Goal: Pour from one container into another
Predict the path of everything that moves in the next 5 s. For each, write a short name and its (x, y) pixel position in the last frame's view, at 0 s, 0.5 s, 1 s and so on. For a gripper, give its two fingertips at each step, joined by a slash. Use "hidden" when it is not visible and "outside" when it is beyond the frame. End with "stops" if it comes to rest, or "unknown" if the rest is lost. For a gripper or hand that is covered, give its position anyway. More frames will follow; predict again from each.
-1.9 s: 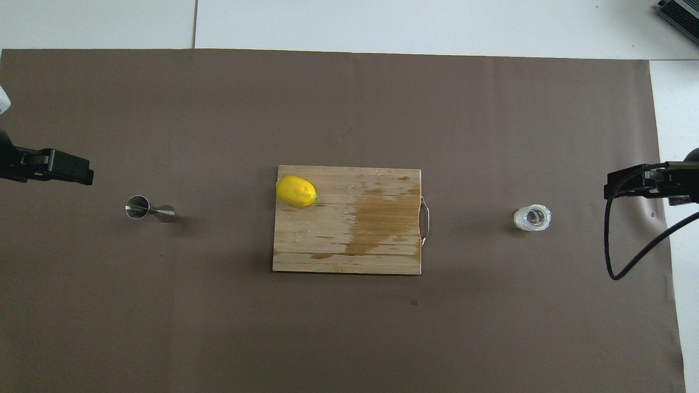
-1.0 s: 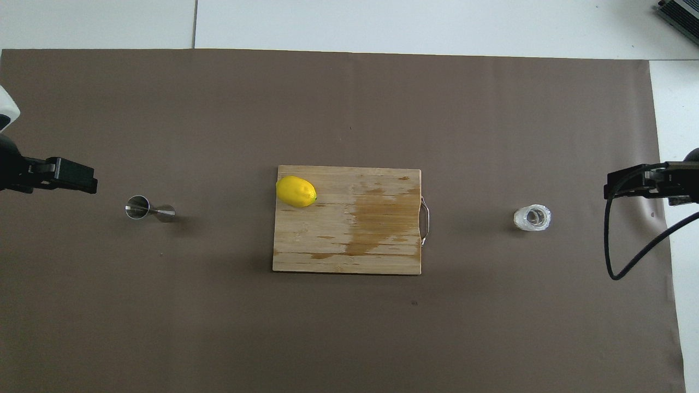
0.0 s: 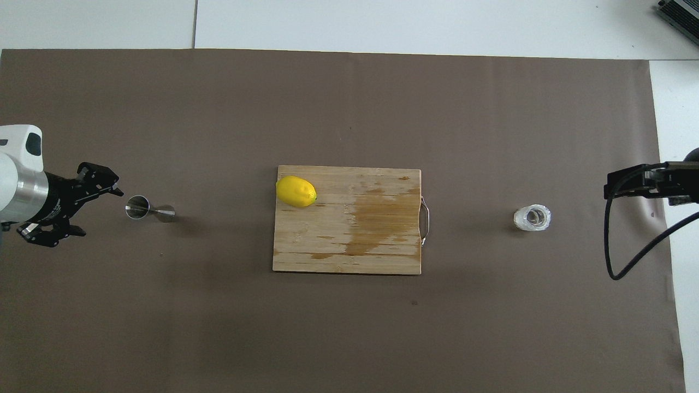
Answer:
steel jigger: (150, 210) (150, 210) (150, 210) (150, 210) (150, 210) (150, 210) (150, 210) (150, 209) (151, 206) (154, 197) (182, 190)
robot's left gripper: (114, 192)/(78, 229) (134, 182)/(111, 222) (139, 183)/(122, 223) (145, 183)/(129, 222) (146, 183)/(131, 223) (148, 185)/(136, 221) (147, 188)/(138, 219) (147, 191)/(139, 216) (147, 195)/(142, 212) (146, 185)/(140, 203) (202, 175)/(197, 194)

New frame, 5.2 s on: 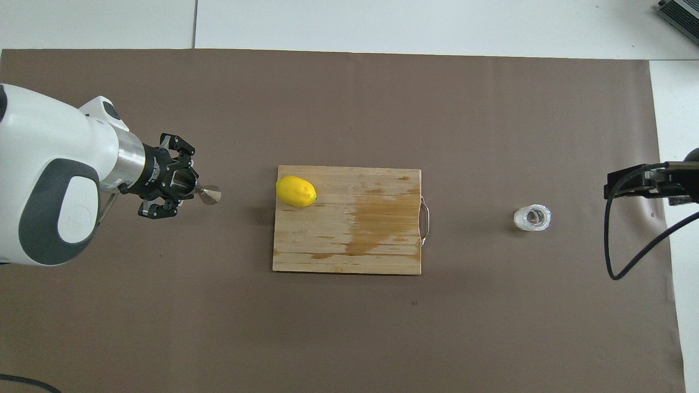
steel jigger: (196, 189) (299, 208) (333, 214) hidden hidden hidden hidden hidden hidden hidden (376, 215)
robot's left gripper: (232, 178)/(227, 198) (302, 196)/(298, 216) (340, 200)/(336, 220) (371, 209)/(368, 227) (377, 206)/(375, 224) (377, 202)/(376, 220) (375, 206)/(373, 223) (374, 206)/(373, 225) (375, 194)/(371, 235) (356, 187)/(344, 231) (304, 167)/(278, 209)
robot's right gripper: (669, 197)/(607, 191) (669, 197)/(607, 191) (669, 197)/(607, 191) (669, 197)/(607, 191) (669, 197)/(607, 191) (669, 197)/(607, 191) (669, 197)/(607, 191) (668, 197)/(607, 192) (668, 201)/(607, 195) (654, 187)/(597, 195) (608, 181)/(574, 215)

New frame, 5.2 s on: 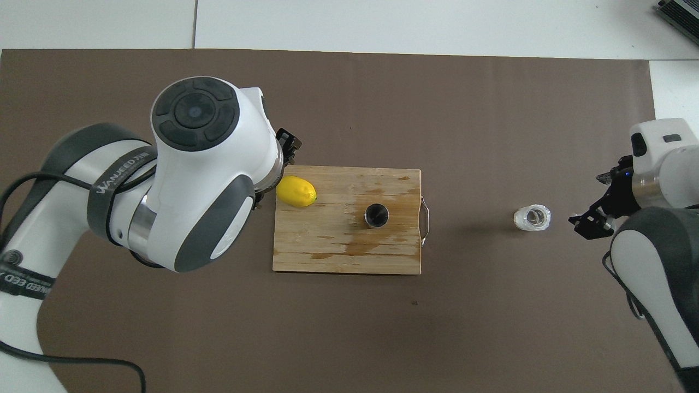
small clear glass: (532, 218) (532, 218) (532, 218) (532, 218) (532, 218) (532, 218) (532, 218) (532, 218) (531, 218) (529, 216) (515, 205)
robot's left gripper: (285, 160)/(256, 201) (214, 158)/(170, 191) (157, 165)/(103, 179) (116, 178)/(60, 174) (99, 184)/(41, 178) (98, 183)/(39, 177) (97, 178)/(37, 177) (96, 180)/(36, 179) stops
robot's right gripper: (599, 180)/(573, 219) (567, 183)/(562, 223) (542, 194)/(544, 233) (541, 201)/(543, 239) (528, 203)/(529, 240) (528, 203)/(529, 240) (527, 205)/(526, 229) (526, 204)/(525, 229) (523, 203)/(522, 231) (519, 203)/(518, 224) (503, 191)/(501, 212)

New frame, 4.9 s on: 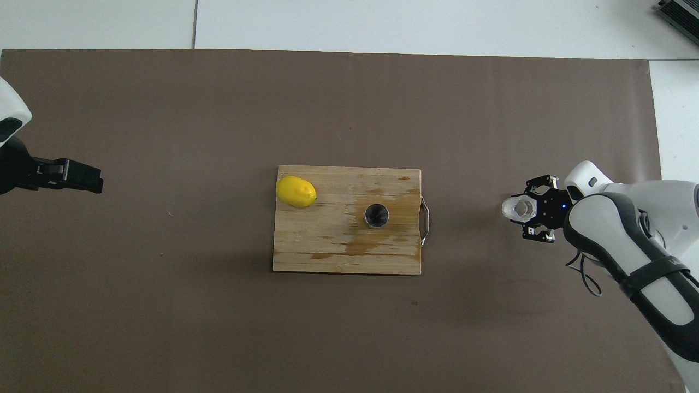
small clear glass: (520, 209) (498, 196) (465, 192) (434, 190) (419, 195) (410, 197) (400, 200) hidden hidden hidden (411, 196)
robot's right gripper: (508, 194)/(506, 215) (482, 179)/(479, 201) (453, 172)/(450, 195) (429, 181)/(428, 205) (418, 183)/(417, 208) (408, 185)/(408, 209) (402, 187)/(403, 211) (406, 186)/(407, 211) (402, 187)/(405, 212) (404, 184)/(408, 209) (405, 182)/(411, 206)

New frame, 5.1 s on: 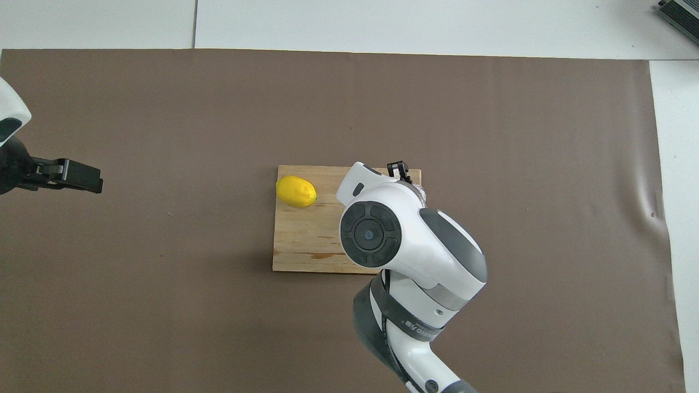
small clear glass: (411, 196) (407, 199) (405, 201) (401, 203) (399, 204) (399, 204) (402, 201) (405, 198) (403, 199) (408, 199) (419, 197)

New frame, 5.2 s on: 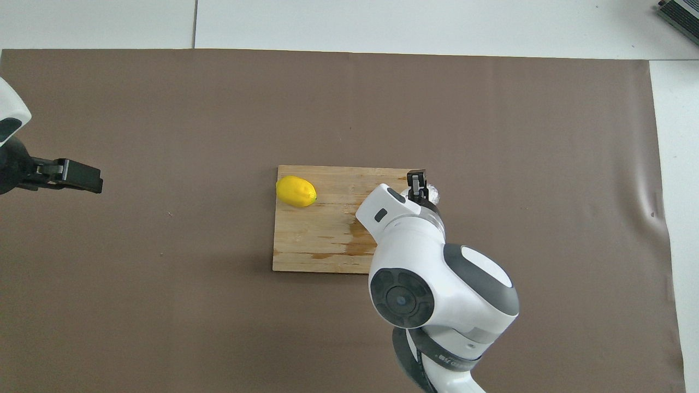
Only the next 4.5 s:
small clear glass: (424, 196) hidden (501, 196) (518, 208) (511, 211) (503, 214) stops
robot's right gripper: (423, 180)/(425, 204) (458, 180)/(458, 204) (500, 185)/(502, 208) (508, 197)/(510, 219) (496, 203)/(497, 223) (499, 193)/(501, 231) (522, 192)/(524, 233) (563, 161)/(549, 204) (612, 150)/(568, 176) (643, 173)/(581, 170)

